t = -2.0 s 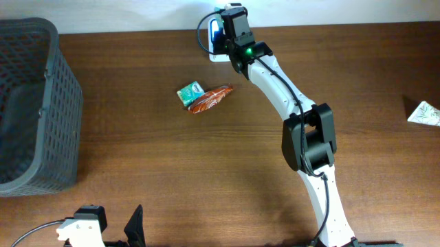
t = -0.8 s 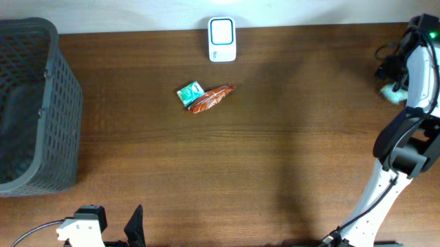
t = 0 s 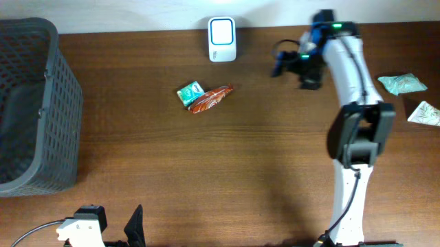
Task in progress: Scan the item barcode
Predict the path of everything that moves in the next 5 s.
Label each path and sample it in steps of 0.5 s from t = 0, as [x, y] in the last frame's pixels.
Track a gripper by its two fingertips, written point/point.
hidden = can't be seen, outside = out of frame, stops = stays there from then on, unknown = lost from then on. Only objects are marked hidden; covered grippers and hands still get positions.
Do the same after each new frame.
red candy bar: [210, 99] [210, 99] [210, 99] [211, 99] [222, 100] [270, 98] [285, 114] [287, 123] stops
robot's right gripper: [268, 75]/[294, 85] [214, 75]/[242, 83] [213, 87]/[237, 102] [203, 87]/[221, 100] [223, 99]/[223, 99] [281, 90]/[281, 90] [297, 112]/[299, 112] [249, 103]/[271, 98] [286, 99]/[315, 95] [286, 118]/[317, 120] [286, 119]/[317, 120]

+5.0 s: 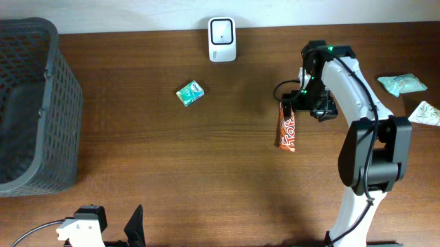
red candy bar: [287, 123] [287, 123] [283, 123] [274, 110] [255, 44] [236, 27] [227, 54] [224, 76] stops
robot's right gripper: [286, 119]/[317, 120] [277, 120]/[299, 122] [278, 122]/[294, 123] [279, 123]/[280, 123] [254, 40]/[254, 40] [231, 19]/[231, 19] [227, 35]/[228, 35] [227, 45]/[232, 44] [213, 55]/[235, 58] [222, 72]/[241, 85] [215, 63]/[231, 78]

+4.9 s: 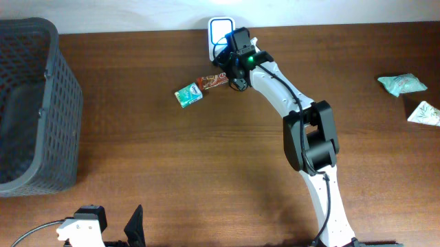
red candy bar: [223, 78] [229, 66] [235, 54] [234, 42] [256, 43] [338, 73] [376, 91] [404, 104] stops
robot's right gripper: [217, 61]/[234, 77] [218, 78]/[218, 79] [236, 70]/[236, 70] [219, 33]/[220, 33] [237, 39]/[237, 39] [347, 76]/[348, 76] [392, 89]/[392, 89] [389, 82]/[403, 98] [334, 52]/[353, 68] [207, 65]/[230, 65] [179, 86]/[204, 80]

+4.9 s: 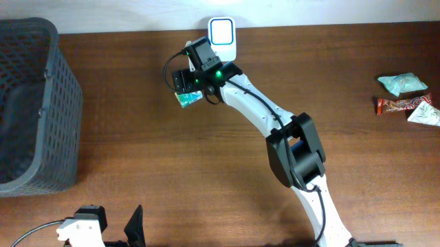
small green tissue pack: [188, 95] [186, 96] [184, 98] [185, 104] [187, 112] [189, 117] [190, 122] [186, 127] stops
robot's right gripper: [176, 81]/[202, 75] [182, 100]/[194, 97] [183, 102]/[197, 98] [174, 78]/[184, 75] [186, 110]/[194, 108] [189, 113]/[202, 98] [186, 124]/[196, 108] [189, 140]/[199, 130] [184, 130]/[198, 119] [185, 129]/[198, 122] [182, 126]/[195, 122]

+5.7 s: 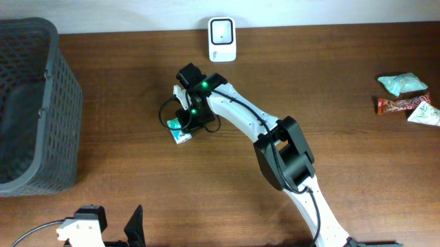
small green tissue pack: [179, 130] hidden hidden hidden hidden [406, 93] stops
robot's right gripper: [185, 131]/[185, 131] [223, 40]/[223, 40] [236, 26]/[237, 26] [303, 29]/[304, 29] [404, 78]/[411, 79] [399, 83]/[431, 92] [420, 62]/outside [396, 90]/outside [370, 156]/[417, 175] [364, 162]/[409, 180] [347, 165]/[390, 177]

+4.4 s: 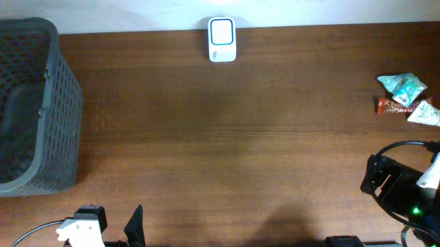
robot's right gripper: [367, 157]/[414, 176] [352, 166]/[395, 181] [327, 163]/[367, 164] [319, 154]/[357, 154] [318, 149]/[356, 149] [313, 148]/[349, 147] stops

